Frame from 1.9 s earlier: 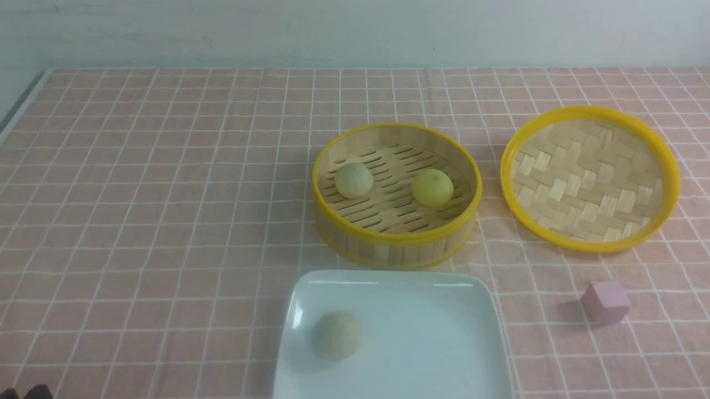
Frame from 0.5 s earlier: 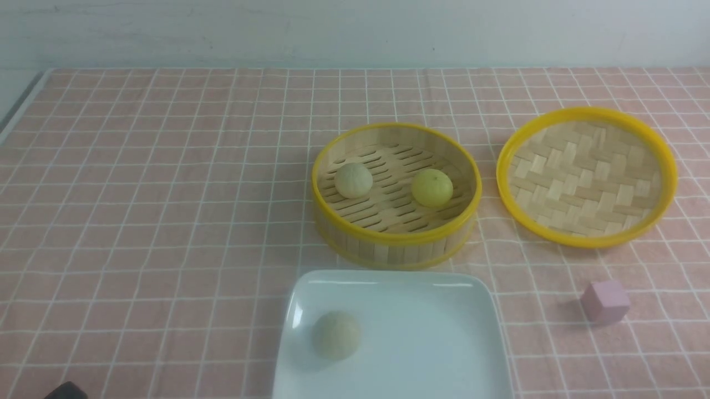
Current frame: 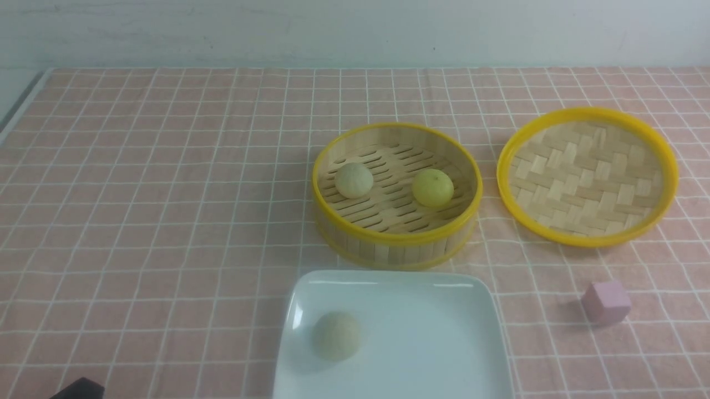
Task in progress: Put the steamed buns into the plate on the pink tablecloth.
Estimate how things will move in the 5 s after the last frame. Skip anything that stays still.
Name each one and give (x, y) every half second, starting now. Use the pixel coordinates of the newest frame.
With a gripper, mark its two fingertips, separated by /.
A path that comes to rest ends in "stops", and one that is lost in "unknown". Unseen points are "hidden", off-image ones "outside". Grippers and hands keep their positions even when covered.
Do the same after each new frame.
yellow steamed bun: (432, 187) (432, 187) (432, 187) (432, 187) (433, 188) (457, 183) (485, 203) (475, 279) (467, 339) stops
robot's left gripper: outside/(87, 392) (71, 372)/(71, 372) outside outside outside outside outside outside outside/(108, 397) (179, 286)/(189, 283) (355, 226)/(373, 224)
robot's right gripper: outside outside (546, 337)/(550, 338) (441, 221)/(459, 217) (425, 198)/(449, 193) (462, 152)/(463, 152) (482, 284)/(484, 284) (446, 342)/(474, 330) (592, 265)/(615, 250) outside (698, 362)/(699, 361)

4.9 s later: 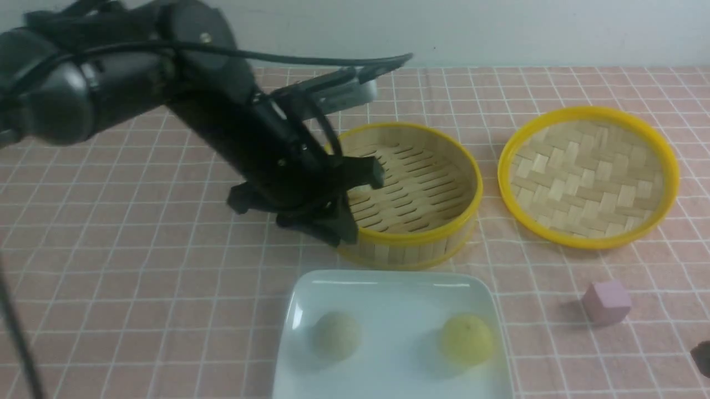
white steamed bun: hidden hidden (354, 182) (393, 115) (386, 279) (399, 338) (412, 349) stops
robot's left gripper: (337, 240)/(350, 239) (359, 152)/(389, 160) (362, 178)/(366, 179) (389, 81)/(392, 82) (389, 307)/(391, 309) (396, 314)/(412, 323) (395, 293)/(440, 312) (409, 294)/(416, 296) (406, 292)/(410, 293) (397, 281)/(401, 283) (367, 246)/(372, 248)
robot's right gripper: (698, 362)/(699, 361) (697, 362)/(700, 360) (696, 363)/(701, 359) (695, 363)/(701, 358) (694, 364)/(702, 357) (695, 374)/(704, 366) outside outside outside outside (707, 398)/outside

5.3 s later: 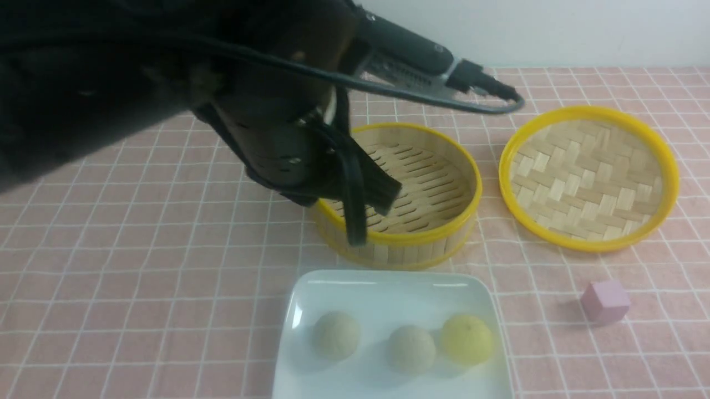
robot's left gripper: (304, 183)/(310, 186) (183, 105)/(191, 107) outside (48, 327)/(50, 327) (130, 310)/(131, 310) (99, 336)/(102, 337) (17, 364)/(22, 364) outside outside stops

